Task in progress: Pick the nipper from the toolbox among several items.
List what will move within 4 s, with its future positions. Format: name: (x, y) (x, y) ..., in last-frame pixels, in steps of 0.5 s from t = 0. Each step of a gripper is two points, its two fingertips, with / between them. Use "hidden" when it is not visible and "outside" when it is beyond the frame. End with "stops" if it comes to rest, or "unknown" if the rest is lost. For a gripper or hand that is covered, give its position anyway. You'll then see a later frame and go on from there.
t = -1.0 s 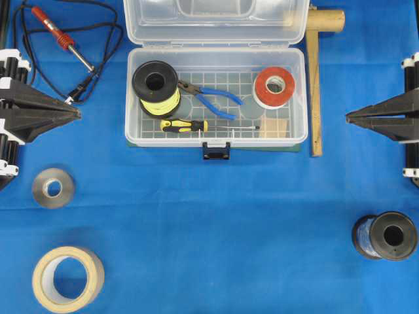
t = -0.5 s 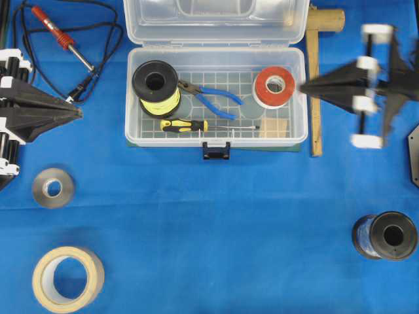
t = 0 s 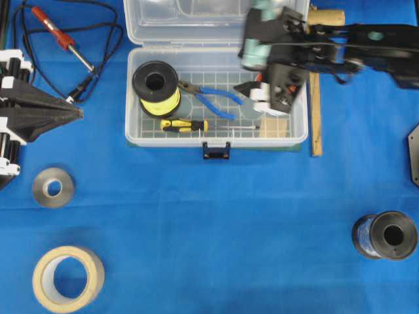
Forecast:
blue-handled nipper: (209, 99) (209, 99) (208, 96) (209, 70) (232, 104) (220, 188) (219, 211) stops
robot's right gripper: (232, 89)/(241, 52) (218, 102)/(226, 74) (216, 94)/(218, 85) (219, 66)/(221, 57) (242, 97)/(243, 86) (231, 186)/(231, 175) (228, 210)/(227, 201) (232, 223)/(231, 183) (279, 182)/(277, 138)

